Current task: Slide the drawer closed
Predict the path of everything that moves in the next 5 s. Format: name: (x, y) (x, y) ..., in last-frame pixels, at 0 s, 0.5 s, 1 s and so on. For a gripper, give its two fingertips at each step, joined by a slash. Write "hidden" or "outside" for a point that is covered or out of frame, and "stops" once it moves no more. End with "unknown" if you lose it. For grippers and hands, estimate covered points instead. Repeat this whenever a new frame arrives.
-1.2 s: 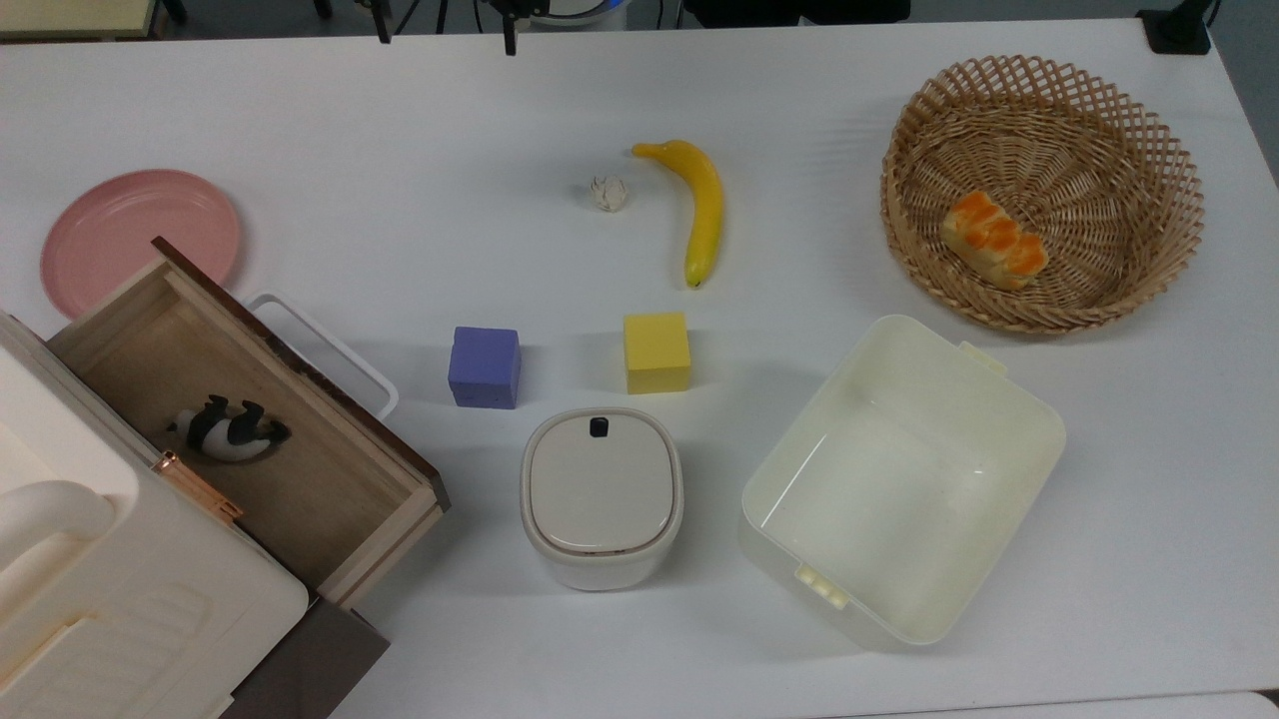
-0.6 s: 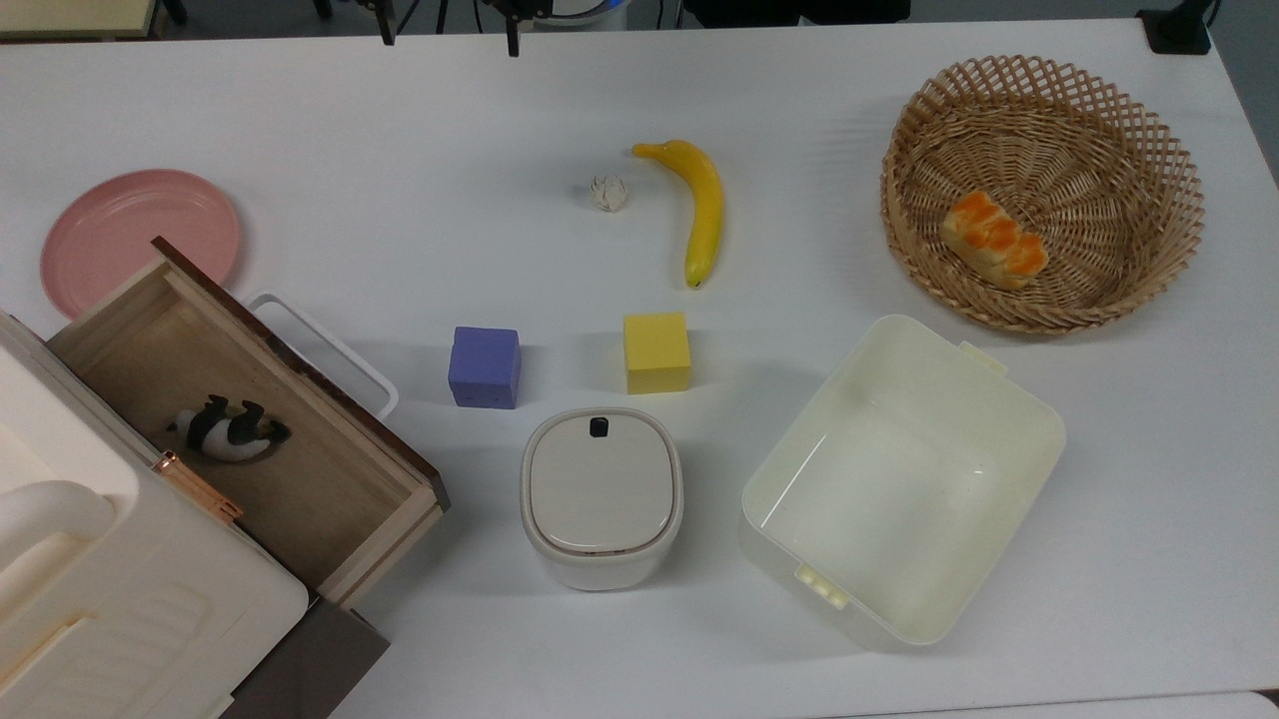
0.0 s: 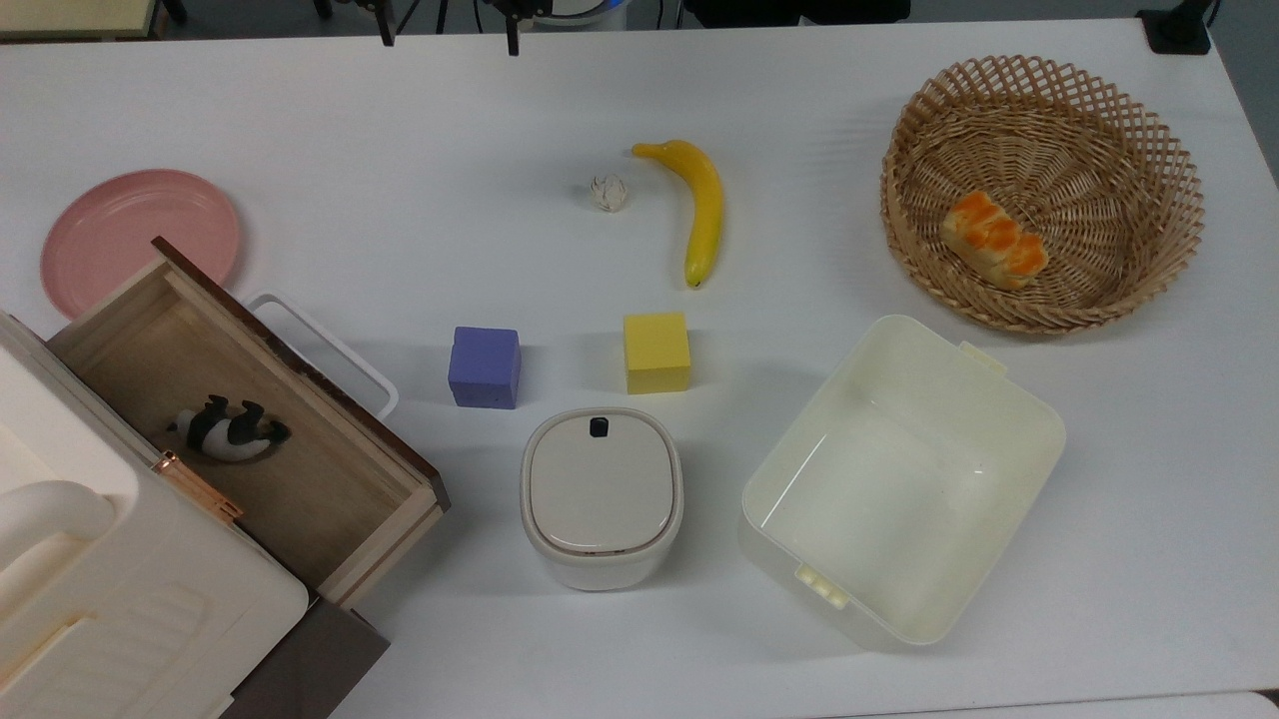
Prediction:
wooden drawer with white handle: (240, 427) (240, 427) (240, 427) (240, 427) (240, 427) (240, 427) (240, 427) (240, 427) (203, 455) (161, 490) (130, 521)
gripper: (396, 39)/(509, 48) (413, 48)/(495, 54) (452, 56)/(458, 57) (456, 60)/(457, 60) (460, 76)/(461, 76) (461, 180)/(462, 180) (429, 300)/(429, 300) (389, 363)/(390, 364) (334, 407)/(334, 407) (287, 439)/(287, 440) (247, 491)/(247, 491)

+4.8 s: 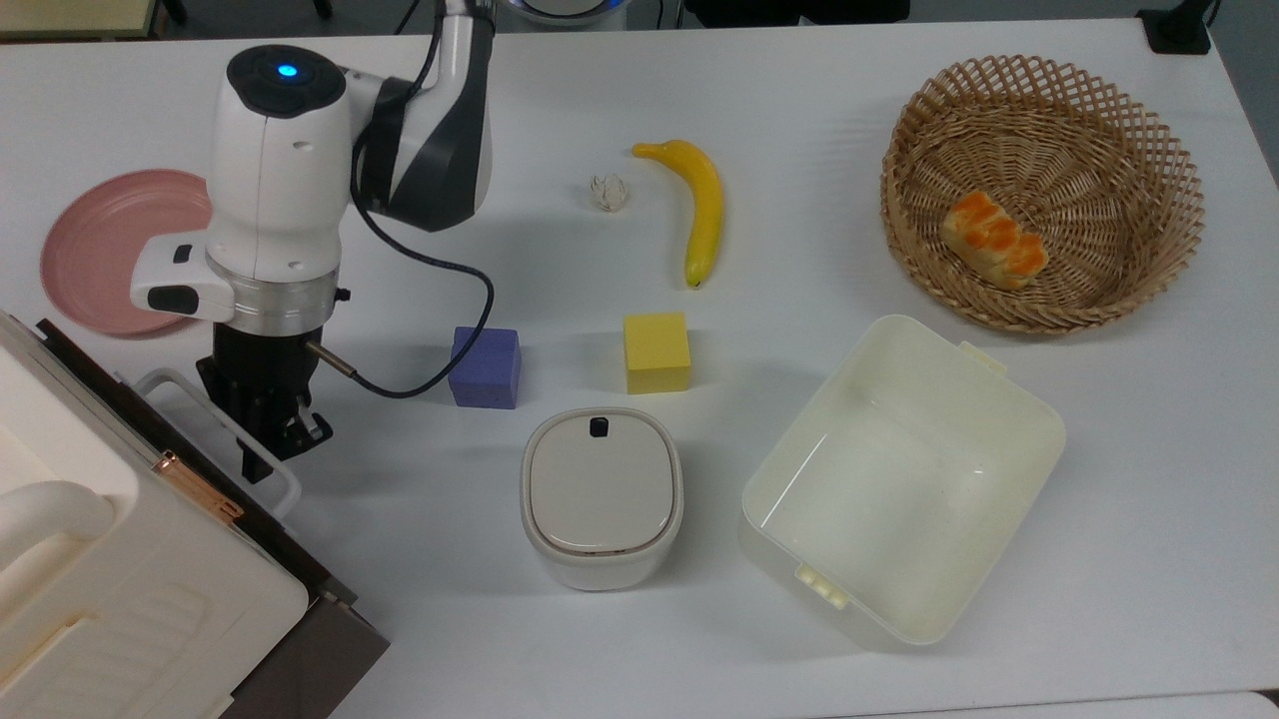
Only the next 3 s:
gripper: (258, 473)/(259, 473) (243, 496)/(243, 496) (258, 487)/(259, 488) (374, 381)/(375, 381) (508, 197)/(509, 198) (538, 72)/(543, 73) (495, 36)/(566, 34)

